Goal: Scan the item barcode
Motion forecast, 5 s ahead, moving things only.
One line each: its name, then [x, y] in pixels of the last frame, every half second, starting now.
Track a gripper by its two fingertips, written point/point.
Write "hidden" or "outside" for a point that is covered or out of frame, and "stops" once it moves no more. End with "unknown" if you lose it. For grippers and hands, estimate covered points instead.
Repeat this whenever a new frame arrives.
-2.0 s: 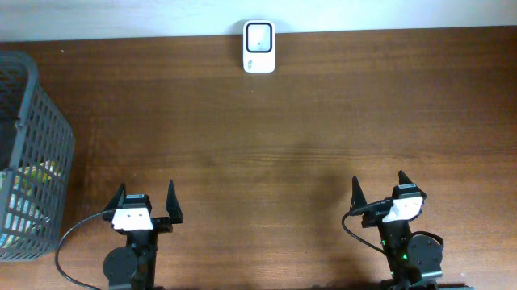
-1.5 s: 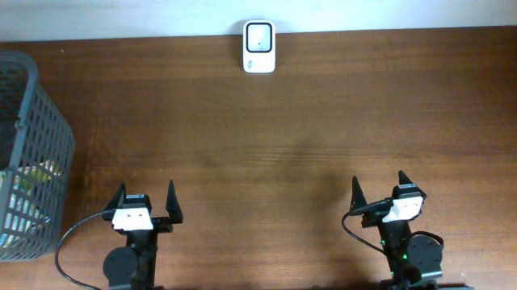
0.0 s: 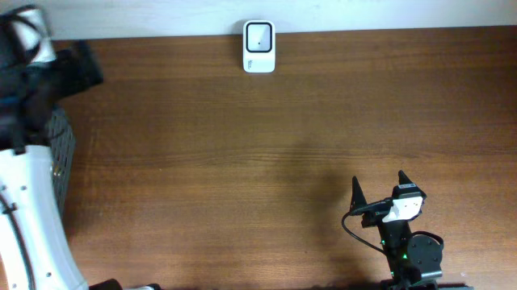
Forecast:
teal tissue pack: hidden hidden hidden hidden hidden [43, 49] [257, 119] [300, 153] [300, 153] [290, 150] [288, 150]
robot's left gripper: [39, 75]/[89, 55] outside outside/[2, 184] outside/[22, 193] outside [47, 48]/[48, 47] [264, 137]/[265, 137] [311, 154]/[313, 155] [291, 149]/[298, 150] [168, 63]/[207, 54] outside

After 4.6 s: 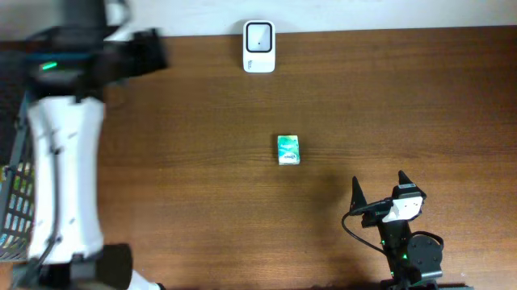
green and yellow snack pouch: [34, 177] [34, 177] [34, 177] [34, 177] [34, 177] [37, 175] [37, 177] [46, 149] [79, 75] [178, 97] [233, 142]
robot's left gripper: [124, 61]/[166, 48] outside outside/[16, 145] outside [14, 181]/[31, 152] [10, 165]/[21, 145] [36, 171]/[40, 166] outside/[3, 135] [14, 57]/[20, 51] [198, 103]/[204, 103] [242, 153]/[249, 154]

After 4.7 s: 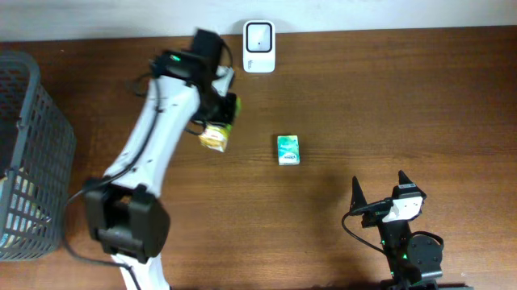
green and yellow snack pouch: [221, 123] [243, 158] stops
white and blue snack bag: [18, 214] [18, 214] [18, 214] [18, 214] [18, 214] [15, 211] [10, 194] [18, 108] [208, 138] [208, 142] [208, 146]
robot's left gripper: [223, 122]/[229, 122] [239, 149]/[262, 154] [100, 44]/[131, 34] outside/[12, 115] [5, 207]/[19, 184] [34, 228]/[45, 211] [26, 198]/[26, 198] [14, 72]/[14, 72] [210, 151]/[210, 151] [202, 160]/[225, 161] [175, 83]/[208, 84]

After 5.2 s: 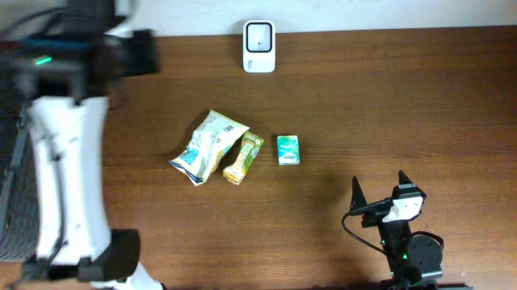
orange tissue pack: hidden hidden hidden hidden hidden hidden hidden [2, 82] [191, 100] [276, 156] [269, 176]
robot's left gripper: [101, 56]/[142, 49] outside outside/[1, 182] outside outside/[1, 203] outside/[15, 211] [9, 216]/[16, 211] [3, 104]/[10, 99] [202, 130]/[208, 130] [266, 162]/[278, 165] [169, 88]/[212, 89]

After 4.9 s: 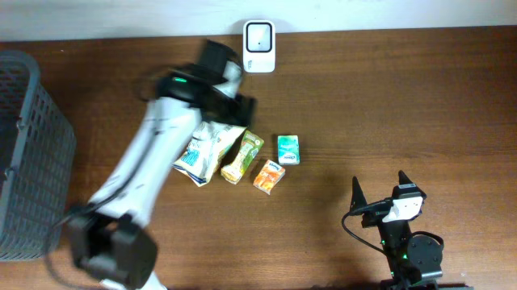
teal tissue pack: [288, 150] [288, 150] [288, 150] [288, 150] [288, 150] [288, 150] [290, 151] [292, 152] [294, 153] [307, 155] [320, 157]
robot's left gripper: [214, 109]/[253, 115] [85, 92]/[131, 86] stops
robot's right gripper: [356, 178]/[397, 172] [356, 178]/[397, 172] [356, 178]/[397, 172] [356, 178]/[397, 172] [339, 187]/[377, 175] [315, 163]/[345, 150] [305, 161]/[327, 161] [290, 138]/[311, 143] [282, 152]/[308, 156] [274, 144]/[277, 145] [289, 165]/[291, 166]

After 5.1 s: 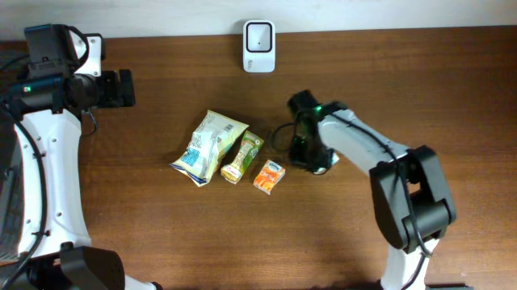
teal tissue pack: [322, 158] [331, 151] [339, 143] [336, 144] [329, 148] [319, 144] [317, 124] [332, 98] [329, 83] [307, 72] hidden
robot's right gripper: [303, 168]/[305, 169] [337, 136]/[359, 141] [359, 148]/[361, 149] [330, 133]/[344, 136] [335, 147]/[349, 145] [331, 153]/[331, 153] [330, 123]/[330, 123] [343, 100]/[343, 100] [344, 101]/[344, 101] [317, 77]/[317, 77] [267, 30]/[267, 30]

